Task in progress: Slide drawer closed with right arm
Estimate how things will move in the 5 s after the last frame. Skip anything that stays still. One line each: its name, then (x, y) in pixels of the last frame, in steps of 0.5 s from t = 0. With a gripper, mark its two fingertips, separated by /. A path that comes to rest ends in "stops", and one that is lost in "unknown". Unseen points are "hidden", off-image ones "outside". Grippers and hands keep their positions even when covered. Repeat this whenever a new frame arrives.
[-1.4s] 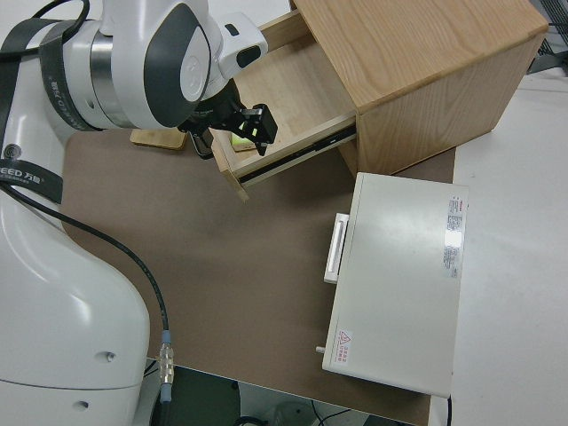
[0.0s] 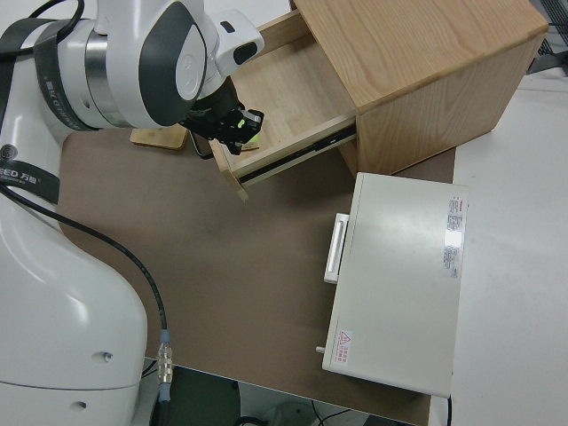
wooden drawer with black handle: (264, 104) (264, 104) (264, 104) (264, 104) (264, 104) (264, 104) (264, 104) (264, 104) (264, 104) (287, 93) (310, 83)
small green box: (245, 130) (245, 130) (245, 130) (245, 130) (245, 130) (245, 130) (245, 130) (245, 130) (245, 130) (267, 119) (290, 108)
black robot gripper: (235, 154)/(239, 154) (199, 156)/(203, 155) (163, 158)/(166, 157) (134, 160)/(138, 159) (134, 164)/(139, 162) (135, 168)/(140, 165) (149, 165)/(155, 163) (167, 161)/(173, 159) (186, 157)/(191, 155) (209, 146)/(215, 144) (234, 135)/(239, 133)

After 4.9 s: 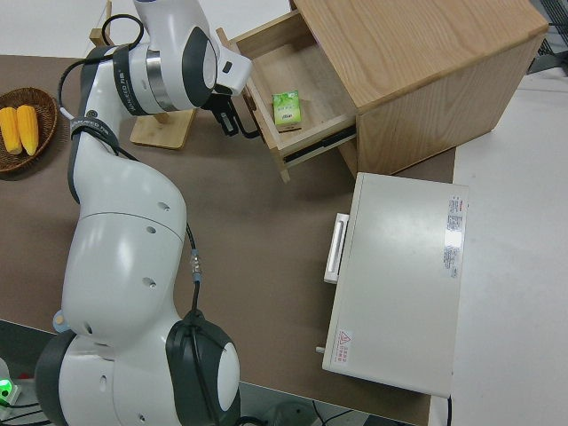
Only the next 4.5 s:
wooden drawer with black handle: (306, 84) (333, 72) (356, 62) (376, 54) (382, 51) stops
small green box: (287, 110) (314, 98) hidden hidden hidden hidden hidden hidden hidden hidden
black robot gripper: (230, 136)/(235, 134) (260, 126)/(266, 124) (285, 122)/(291, 120) (308, 120)/(313, 118) (286, 117)/(291, 115) (241, 113)/(246, 111) (208, 117)/(212, 115) (195, 126)/(199, 126) (200, 137)/(214, 138) (210, 147)/(244, 150)

